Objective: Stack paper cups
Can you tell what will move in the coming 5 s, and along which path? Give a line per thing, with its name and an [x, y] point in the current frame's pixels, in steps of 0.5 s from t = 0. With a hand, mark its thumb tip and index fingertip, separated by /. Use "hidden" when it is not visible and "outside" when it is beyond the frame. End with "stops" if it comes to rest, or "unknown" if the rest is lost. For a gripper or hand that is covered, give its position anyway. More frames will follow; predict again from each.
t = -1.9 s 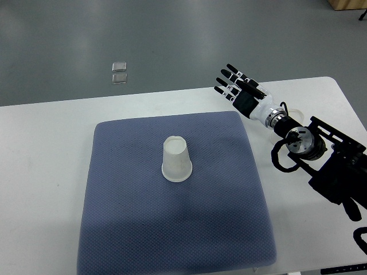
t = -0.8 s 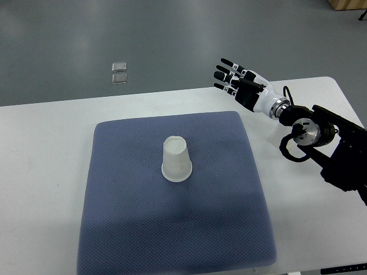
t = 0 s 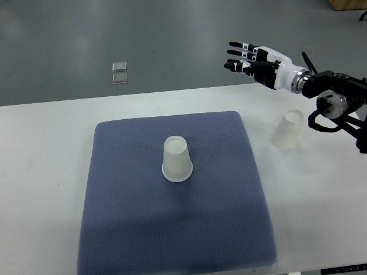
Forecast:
white paper cup: [287, 130] [287, 130] [287, 130] [287, 130] [287, 130] [287, 130] [287, 130] [287, 130] [287, 129] [287, 113] [280, 59]
five-fingered robot hand: [225, 66]/[230, 44] [263, 90]/[244, 65] [295, 86]/[259, 62] [306, 85]/[271, 62] [309, 100]/[281, 77] [311, 114]/[291, 91] [304, 127]/[288, 104] [296, 135]/[281, 112] [295, 132]/[284, 114] [295, 114]/[284, 96] [292, 59]/[276, 39]

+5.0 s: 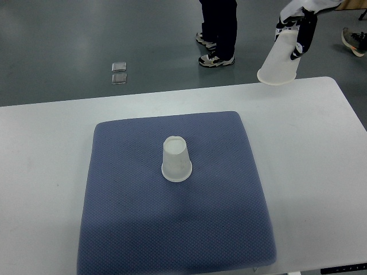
white paper cup: [280, 59] [223, 65] [188, 91] [176, 112] [178, 122] [178, 126] [178, 130] [178, 133] [176, 135] [176, 142] [176, 149]
five-fingered robot hand: [292, 58]/[276, 39] [236, 64]/[211, 44] [199, 90]/[176, 71] [187, 111]/[165, 93] [188, 121]/[168, 104] [188, 126]/[169, 108] [189, 130]/[170, 112] [190, 134]/[170, 116] [189, 136]/[169, 118] [185, 110]/[173, 91] [179, 78]/[178, 57]

